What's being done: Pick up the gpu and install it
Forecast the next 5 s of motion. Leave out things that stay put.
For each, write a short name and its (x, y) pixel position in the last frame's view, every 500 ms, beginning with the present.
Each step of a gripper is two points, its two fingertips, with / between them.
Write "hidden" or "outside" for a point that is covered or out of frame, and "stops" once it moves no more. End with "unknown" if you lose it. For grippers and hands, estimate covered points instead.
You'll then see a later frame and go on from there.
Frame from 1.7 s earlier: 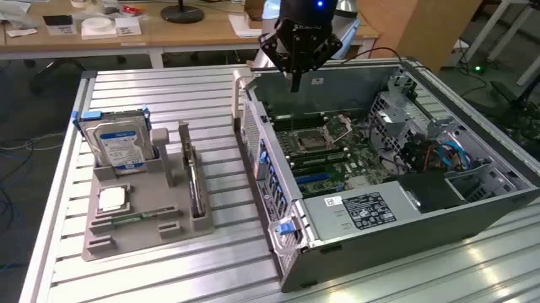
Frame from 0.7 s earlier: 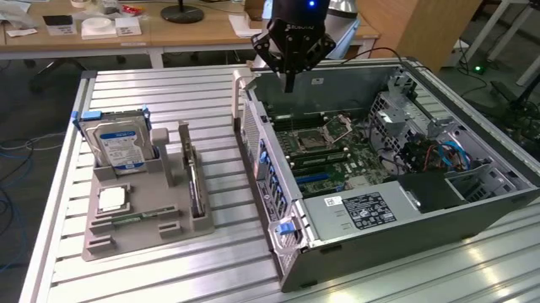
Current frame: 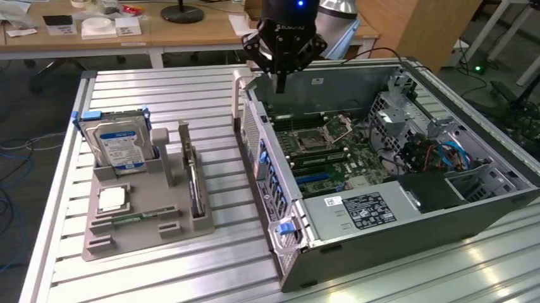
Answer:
gripper: (277, 91)/(277, 91) (271, 92)/(271, 92) (264, 92)/(263, 92) (256, 93)/(256, 93) (250, 94)/(250, 94) (244, 94)/(243, 94) (237, 95)/(237, 95) (230, 95)/(230, 95) (223, 96)/(223, 96) (216, 97)/(215, 97) (208, 97)/(208, 97)

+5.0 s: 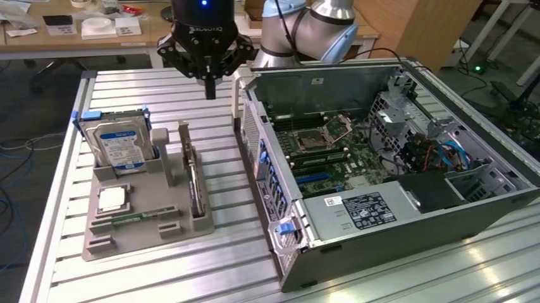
gripper: (208, 97)/(208, 97) (193, 99)/(192, 99) (185, 100)/(184, 100) (177, 100)/(177, 100) (177, 100)/(176, 100) (177, 100)/(176, 100) (177, 100)/(176, 100) (177, 100)/(176, 100) (182, 100)/(171, 101) (190, 99)/(163, 100) (193, 98)/(159, 100)

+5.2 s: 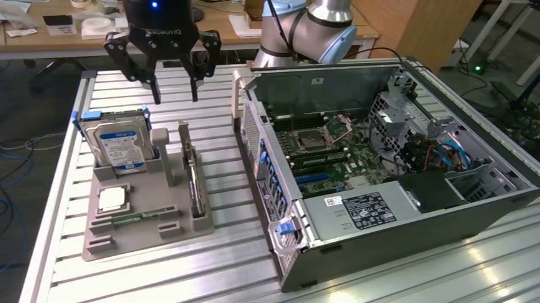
gripper: (193, 99)/(159, 101) (193, 103)/(159, 105) (194, 109)/(160, 111) (194, 112)/(160, 115) (195, 117)/(161, 119) (195, 123)/(162, 125) (196, 129)/(163, 131) (197, 134)/(164, 137) (197, 138)/(164, 142) (197, 142)/(165, 146) (198, 146)/(166, 151)

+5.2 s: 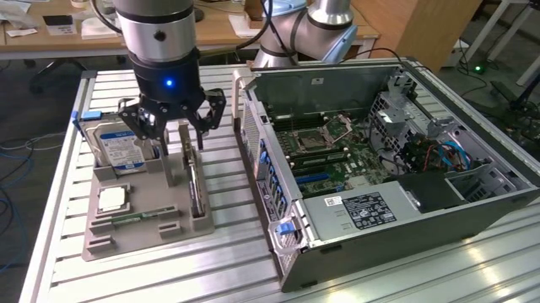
gripper: (198, 147)/(166, 152) (198, 151)/(167, 156) (198, 155)/(168, 160) (199, 158)/(169, 163) (200, 161)/(168, 166) (201, 163)/(168, 169) (202, 167)/(169, 173) (202, 170)/(169, 176) (204, 173)/(172, 179) (205, 177)/(173, 181) (206, 180)/(174, 184)

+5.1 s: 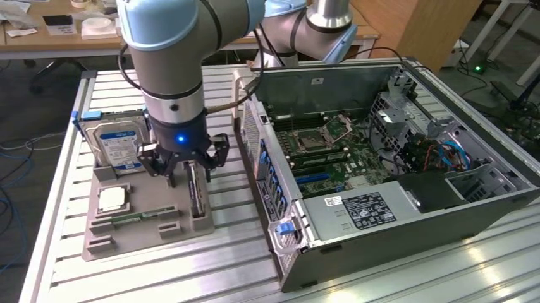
gripper: (206, 180)/(174, 185) (206, 181)/(175, 186) (206, 184)/(176, 188) (206, 185)/(176, 189) (206, 185)/(177, 189) (202, 186)/(182, 189) (201, 187)/(184, 189) (201, 187)/(185, 189) stops

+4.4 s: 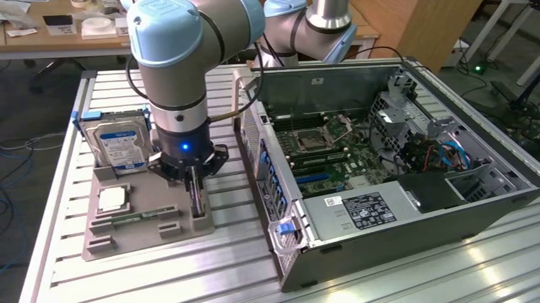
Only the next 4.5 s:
graphics card: (193, 178) (193, 178) (193, 178) (193, 178) (193, 177) (192, 171) (190, 164) (189, 157) (188, 151) (186, 143)
gripper: (199, 187)/(188, 189) (199, 187)/(189, 189) (199, 187)/(189, 189) (199, 187)/(189, 189) (199, 187)/(189, 188) (198, 182)/(188, 183) (197, 174)/(186, 175) (196, 166)/(185, 168) (195, 161)/(184, 162) (194, 153)/(183, 155)

